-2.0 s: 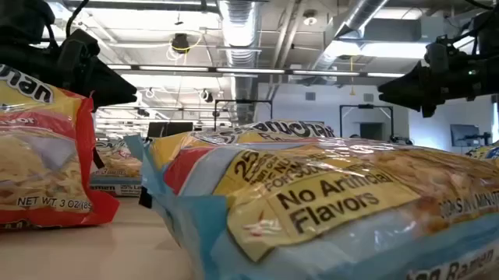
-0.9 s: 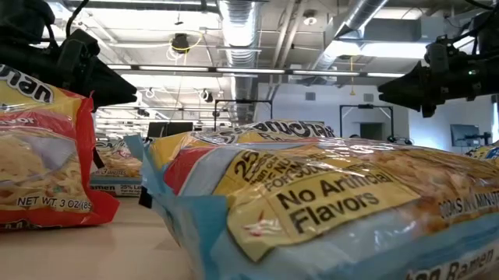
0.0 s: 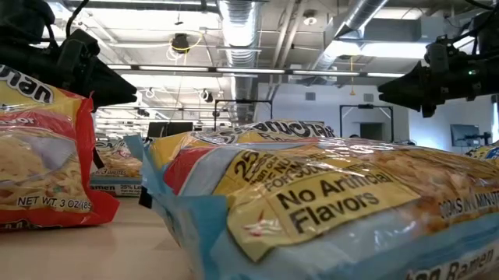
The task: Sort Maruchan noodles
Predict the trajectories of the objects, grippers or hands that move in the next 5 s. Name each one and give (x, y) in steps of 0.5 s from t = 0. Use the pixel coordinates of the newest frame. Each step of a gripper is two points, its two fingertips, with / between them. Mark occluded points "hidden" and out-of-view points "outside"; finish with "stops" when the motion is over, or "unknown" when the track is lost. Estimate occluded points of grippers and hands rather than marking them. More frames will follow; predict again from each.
robot's left gripper: (135, 98)/(135, 91) (135, 98)/(135, 91) (135, 99)/(135, 92) (135, 99)/(135, 91) (135, 102)/(137, 89) (139, 59)/(135, 38) outside outside (113, 2)/outside (92, 18)/outside (56, 47)/(50, 6)

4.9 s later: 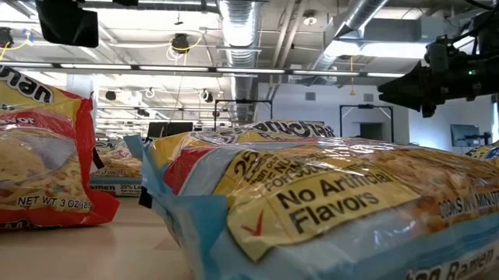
red beef ramen packet: (35, 152) (35, 152) (35, 152) (35, 154) (36, 155) (35, 157) (39, 161) (51, 165) (55, 148) (84, 82) (139, 61)
light blue ramen packet: (327, 204) (327, 204) (327, 204) (327, 204) (327, 204) (327, 204) (327, 204) (327, 204) (327, 204) (337, 206) (343, 206)
robot's left gripper: (69, 38)/outside (31, 56)/(18, 6) (13, 62)/outside outside outside outside outside outside (15, 88)/(15, 88) (108, 41)/(108, 41) (163, 39)/(163, 39)

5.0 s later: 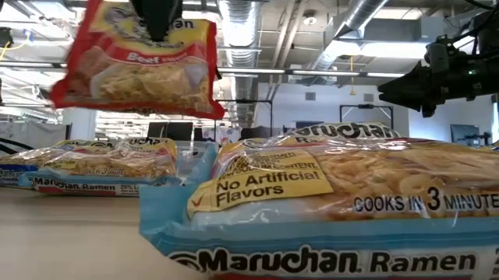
red beef ramen packet: (139, 61) (182, 74) (195, 96) (195, 123) (196, 137) (196, 149) (200, 151) stops
robot's left gripper: (163, 39)/(163, 39) (190, 56)/(190, 56) (197, 85)/(197, 85) (197, 112)/(197, 112) (199, 122)/(199, 122) (198, 139)/(198, 139) (206, 138)/(207, 138) (206, 137)/(209, 137) (207, 111)/(211, 111) (215, 93)/(218, 88) (209, 87)/(212, 81)

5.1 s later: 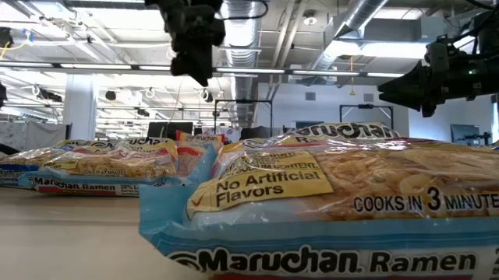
robot's left gripper: (206, 83)/(209, 77) (191, 41)/(194, 33) outside outside outside stops
robot's right gripper: (378, 91)/(379, 99) (383, 46)/(381, 57) outside outside (374, 18)/(374, 33) (378, 57)/(381, 79) (395, 77)/(398, 103) (439, 126)/(443, 146) (458, 153)/(460, 168) (491, 172)/(489, 184) (486, 178)/(486, 179)

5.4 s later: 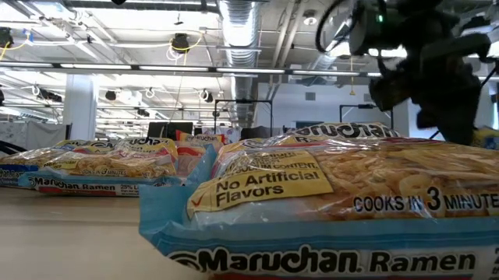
dark blue soy sauce ramen packet: (485, 152) (419, 122) (366, 102) (350, 98) (345, 116) (342, 132) (342, 140) (342, 143) (342, 143) hidden hidden
robot's right gripper: (463, 151)/(462, 151) (403, 103)/(403, 104) (361, 83)/(362, 84) (347, 83)/(348, 83) (343, 103)/(343, 103) (337, 121)/(337, 121) (338, 130)/(339, 129) (338, 130)/(339, 130) (335, 131)/(337, 130) (334, 131)/(338, 129) (337, 118)/(342, 117)

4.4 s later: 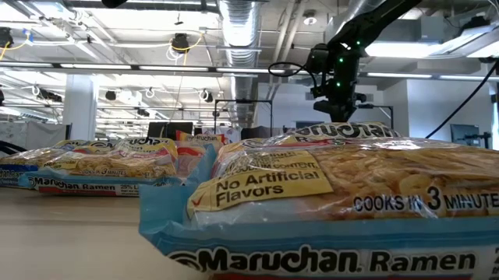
robot's right gripper: (334, 131)/(338, 130) (337, 123)/(342, 121) (336, 102)/(341, 103) (355, 65)/(358, 68) (416, 58)/(418, 66) (470, 49)/(466, 60) outside outside outside outside outside

